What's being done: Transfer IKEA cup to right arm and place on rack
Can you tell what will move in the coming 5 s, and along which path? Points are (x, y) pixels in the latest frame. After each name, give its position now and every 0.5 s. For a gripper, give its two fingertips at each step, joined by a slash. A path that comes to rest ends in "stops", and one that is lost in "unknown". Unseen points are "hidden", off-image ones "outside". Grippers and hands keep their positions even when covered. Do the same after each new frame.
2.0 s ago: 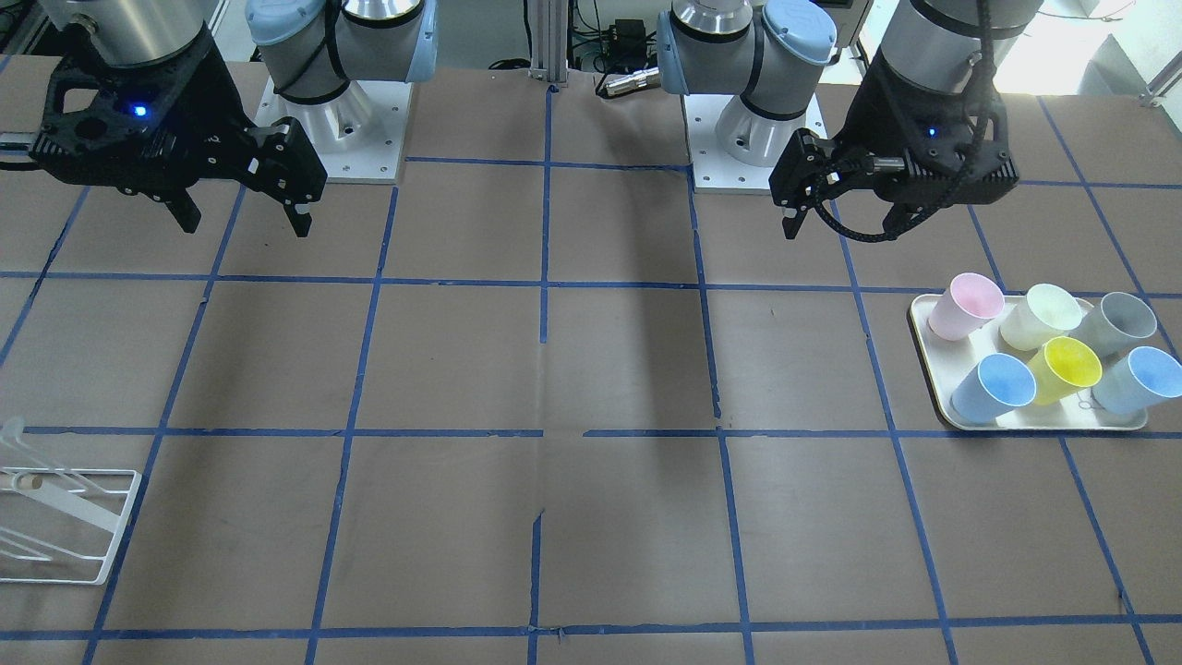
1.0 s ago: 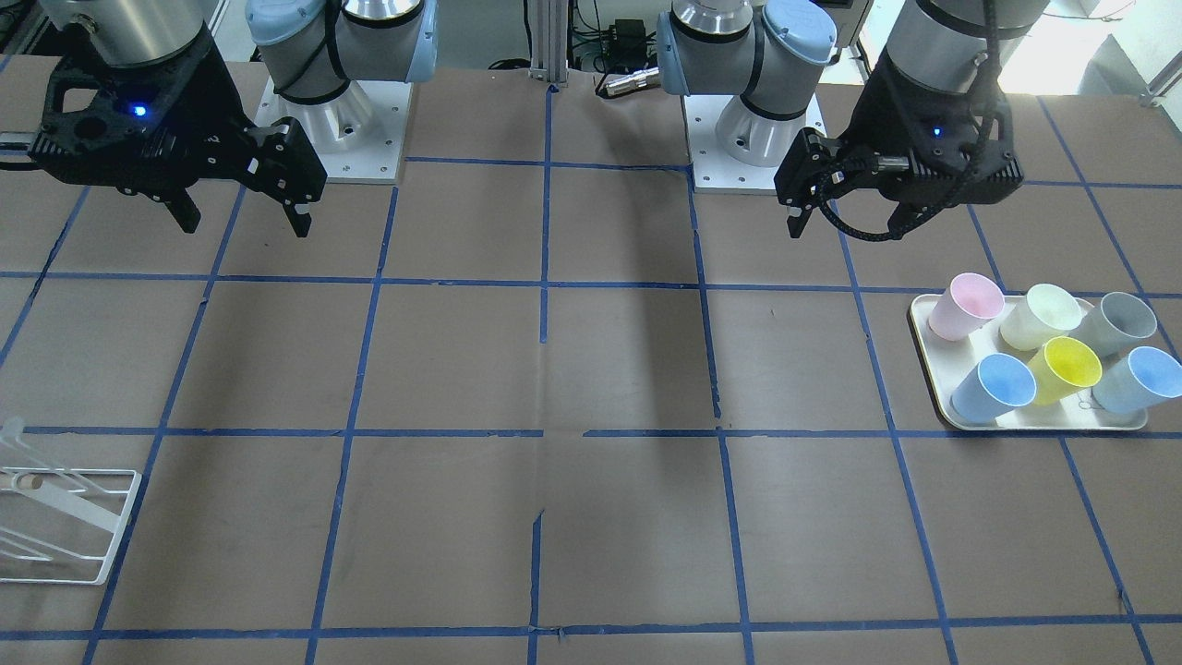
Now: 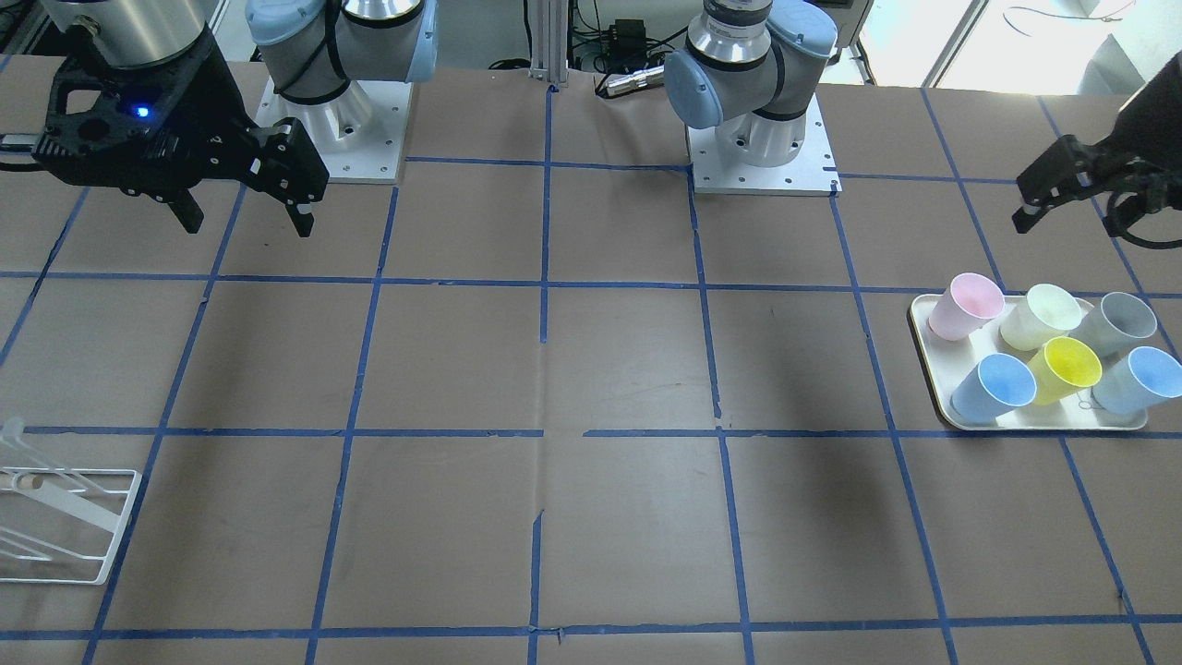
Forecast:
grey plastic cup: (1114, 325) (1114, 325) (1114, 325) (1114, 325) (1114, 325) (1114, 325) (1114, 325) (1114, 325) (1114, 325) (1137, 289) (1090, 267)
robot's left gripper: (1102, 230)/(1019, 227) outside/(1122, 243) outside/(1179, 276) outside/(1166, 310) outside/(1131, 319) outside/(1124, 318) (1170, 329)/(1122, 322) (1151, 330)/(1129, 326) (1143, 327)/(1142, 327) (1164, 302)/(1163, 301) outside

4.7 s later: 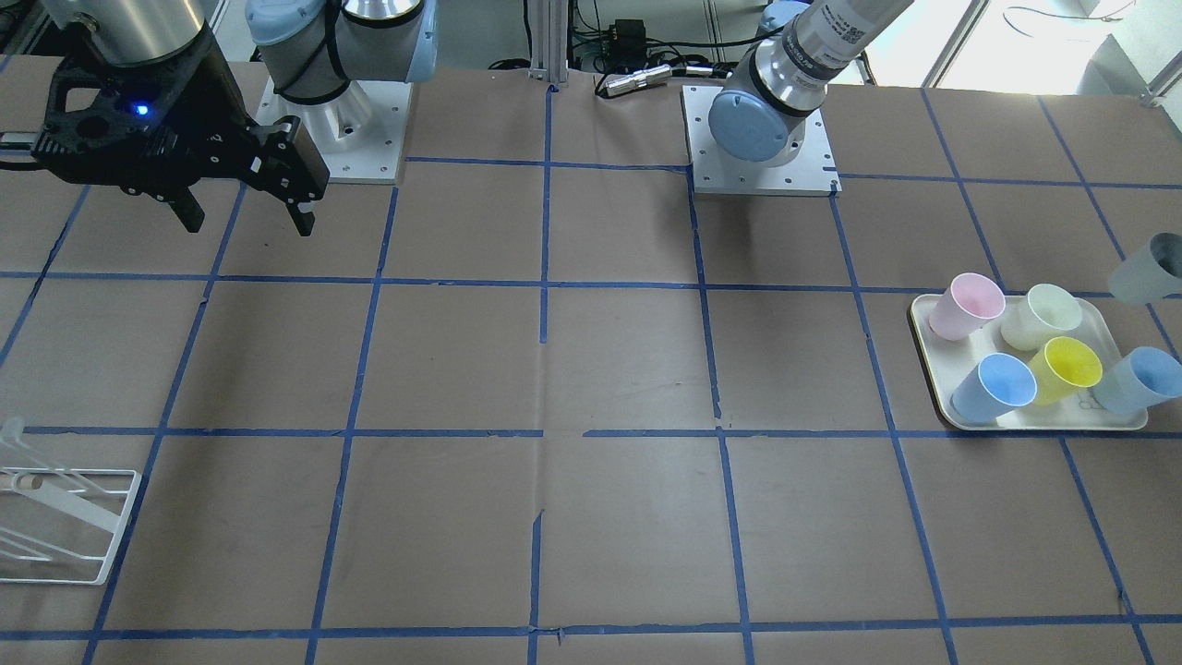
grey plastic cup: (1149, 270) (1032, 265) (915, 259) (794, 252) (648, 227) (502, 203) (387, 182) (369, 173) (355, 165) stops
robot's left gripper: outside outside (1023, 252)/(1022, 251) (818, 283)/(818, 282) (612, 279)/(612, 277) (458, 235)/(458, 234) (403, 209)/(403, 208) (383, 202)/(383, 201) (381, 193)/(381, 191) stops
robot's right gripper: (304, 227)/(205, 225) (311, 219)/(216, 220) (297, 210)/(213, 212) (269, 196)/(207, 202) (242, 173)/(215, 184) (240, 156)/(244, 173) (245, 152)/(266, 166) (273, 157)/(295, 155) (282, 150)/(304, 146) (299, 151)/(316, 149) (319, 147)/(330, 148)

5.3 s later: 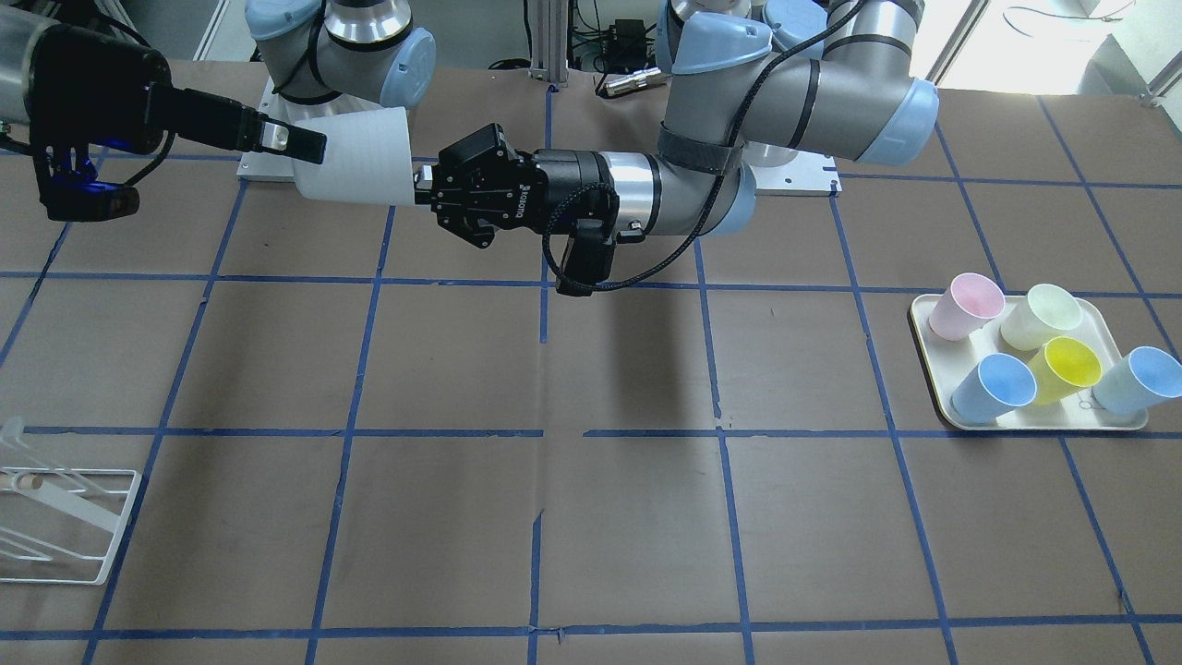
grey plastic cup: (356, 157) (358, 155) (353, 158) (334, 169) (286, 194) (204, 238) (136, 288) (79, 344) (49, 377) (26, 405) (13, 429)
robot's left gripper: (381, 189)/(381, 187) (380, 189)/(380, 185) (388, 208)/(387, 159) (430, 234)/(430, 166) (522, 240)/(522, 173) (633, 234)/(621, 175) (733, 267)/(689, 228) (852, 272)/(779, 257) (847, 244)/(762, 243) (847, 234)/(760, 234) (858, 257)/(769, 257)
robot's right gripper: (324, 148)/(333, 149) (329, 150)/(336, 151) (328, 150)/(335, 151) (308, 157)/(316, 162) (269, 182)/(260, 186) (206, 230)/(172, 225) (149, 267)/(100, 259) (104, 321)/(42, 320) (41, 375)/outside (14, 398)/outside (22, 407)/outside

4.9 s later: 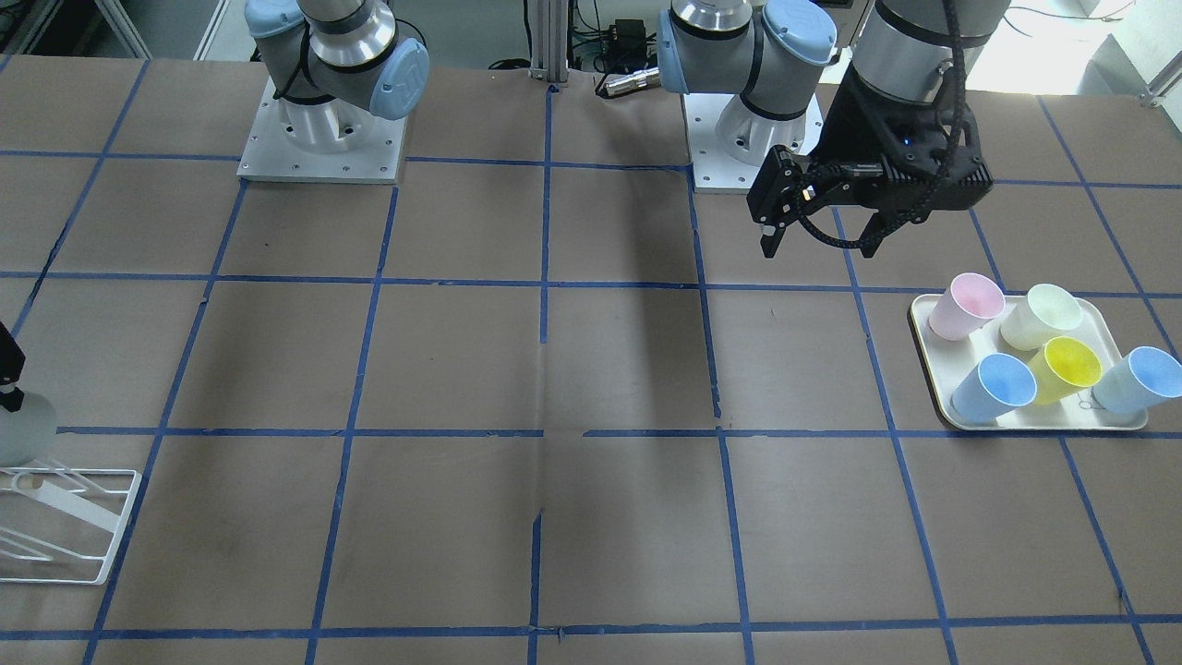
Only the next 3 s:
grey plastic cup: (7, 427) (34, 437) (46, 441) stops
robot's right gripper: (18, 404)/outside (32, 420)/outside (37, 405)/outside (40, 321)/outside (95, 236)/outside (220, 213)/(120, 211) (314, 200)/(211, 199)

